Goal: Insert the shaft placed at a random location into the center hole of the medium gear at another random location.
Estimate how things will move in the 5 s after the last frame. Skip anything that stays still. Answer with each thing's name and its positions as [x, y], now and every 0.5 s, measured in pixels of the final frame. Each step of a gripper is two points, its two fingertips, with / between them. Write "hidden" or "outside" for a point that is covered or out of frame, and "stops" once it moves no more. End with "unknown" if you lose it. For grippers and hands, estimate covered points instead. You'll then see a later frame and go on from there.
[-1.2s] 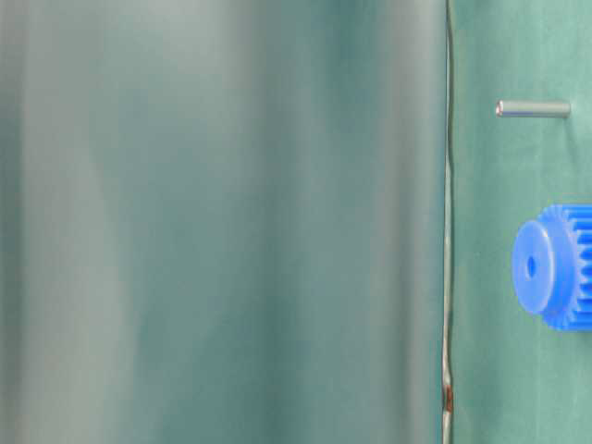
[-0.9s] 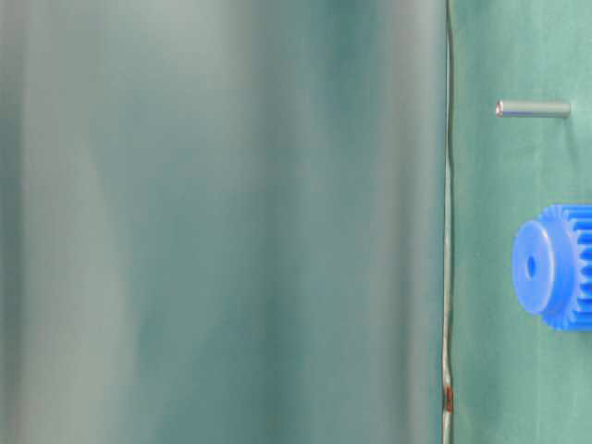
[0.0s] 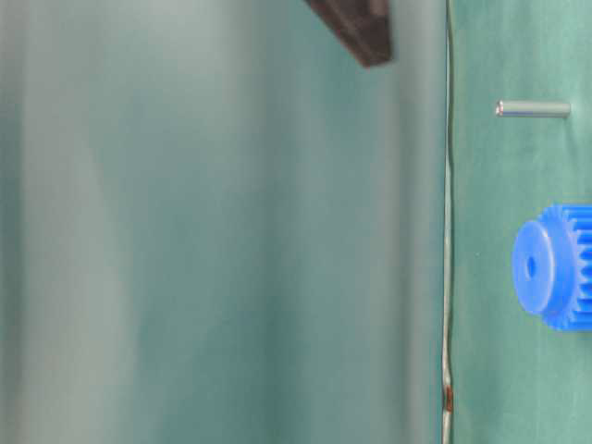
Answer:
silver metal shaft: [533, 109] [533, 109] [533, 109] [498, 110] [463, 110] [449, 157] [448, 234] [459, 276] [496, 273] [495, 272] [486, 267]
black robot gripper: [380, 61]/[370, 59] [502, 113]/[474, 105] [506, 119]/[495, 115] [470, 120]/[462, 116] [434, 121]/[429, 117] [418, 168]/[414, 164] [415, 246]/[411, 241] [425, 289]/[422, 283] [460, 287]/[455, 281] [460, 285]/[455, 279] [450, 280]/[446, 275]

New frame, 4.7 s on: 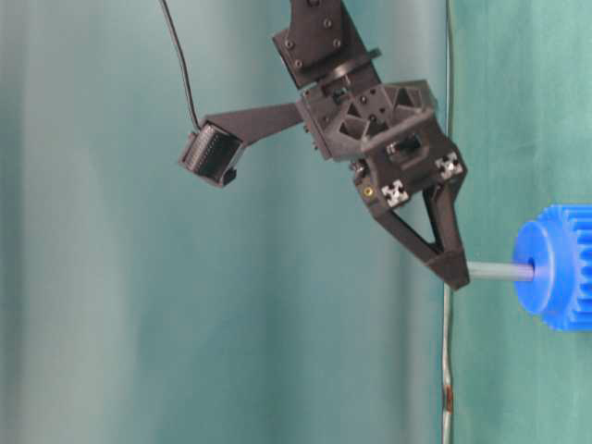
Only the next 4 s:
silver metal shaft: [495, 271] [481, 265] [503, 265] [543, 266] [558, 265] stops
black robot gripper: [460, 283]/[455, 277] [445, 279]/[441, 273] [467, 279]/[462, 273] [508, 279]/[503, 273] [524, 278]/[518, 273] [522, 280]/[514, 273] [506, 291]/[489, 277] [471, 298]/[449, 279] [338, 287]/[331, 273]

